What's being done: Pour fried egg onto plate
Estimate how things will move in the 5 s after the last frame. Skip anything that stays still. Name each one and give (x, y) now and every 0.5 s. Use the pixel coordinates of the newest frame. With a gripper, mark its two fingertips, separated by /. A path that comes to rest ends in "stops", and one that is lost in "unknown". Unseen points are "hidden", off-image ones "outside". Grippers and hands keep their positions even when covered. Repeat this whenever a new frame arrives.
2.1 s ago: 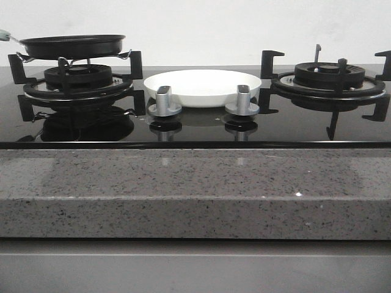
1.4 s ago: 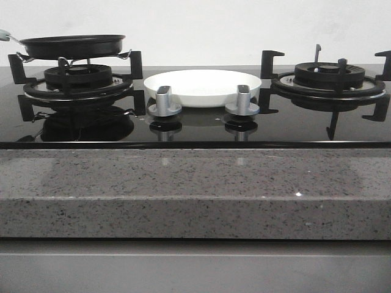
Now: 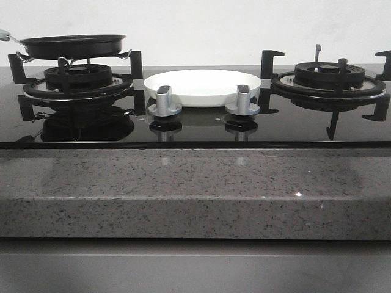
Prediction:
white plate: (202, 87) (202, 87) (202, 87) (202, 87) (202, 87) (202, 87) (202, 87) (202, 87) (202, 85) (202, 78) (200, 50)
robot's right gripper: outside outside outside outside outside/(325, 5) (255, 39)/(281, 45) (244, 68)/(267, 71) (245, 82)/(268, 84) (252, 84)/(262, 85) (251, 73)/(253, 74) outside

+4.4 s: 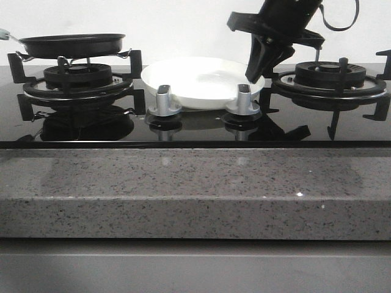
white plate: (202, 82) (200, 55) (198, 27) (197, 51) (197, 77) (197, 83) stops
robot's right gripper: (252, 75)/(254, 76) (254, 9)/(255, 9) (262, 2)/(264, 3) (271, 52)/(272, 52) (265, 67)/(267, 68) stops

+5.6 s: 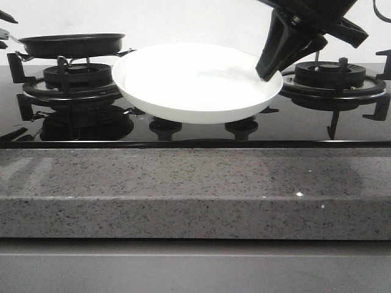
black frying pan: (71, 46) (60, 43) (56, 16) (96, 1) (147, 3) (184, 7) (177, 13) (170, 0) (143, 0) (117, 0) (79, 14)
fried egg: hidden (60, 42) (55, 16) (98, 1) (146, 8) (177, 18) (169, 27) (163, 12) (166, 48) (169, 84) (169, 84)

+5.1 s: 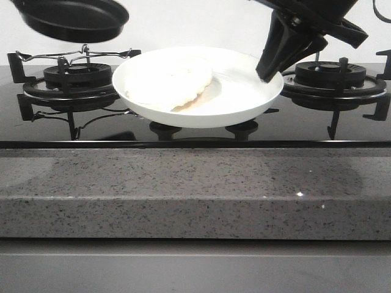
white plate: (198, 87) (198, 87) (198, 87) (198, 87) (198, 87) (198, 87) (198, 82) (199, 54) (200, 25) (199, 69) (199, 87)
black frying pan: (71, 17) (72, 37) (75, 45) stops
fried egg: (169, 84) (169, 84) (169, 84) (169, 84) (169, 84) (169, 84) (170, 79) (173, 50) (177, 22) (179, 67) (181, 83)
robot's right gripper: (265, 70)/(267, 71) (265, 70)/(267, 71) (265, 70)/(267, 71) (265, 70)/(267, 71) (265, 70)/(267, 71) (265, 70)/(267, 70) (265, 70)/(267, 71) (264, 67)/(266, 67) (255, 1)/(257, 1) (250, 65)/(251, 66) (247, 78)/(255, 81)

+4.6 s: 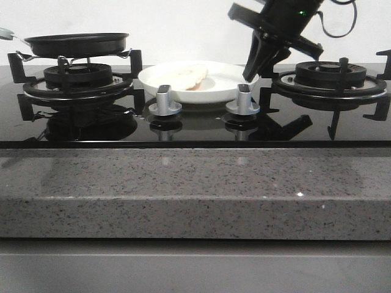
robot's right gripper: (249, 74)/(250, 74) (244, 75)/(257, 80) outside outside outside outside outside outside outside outside outside

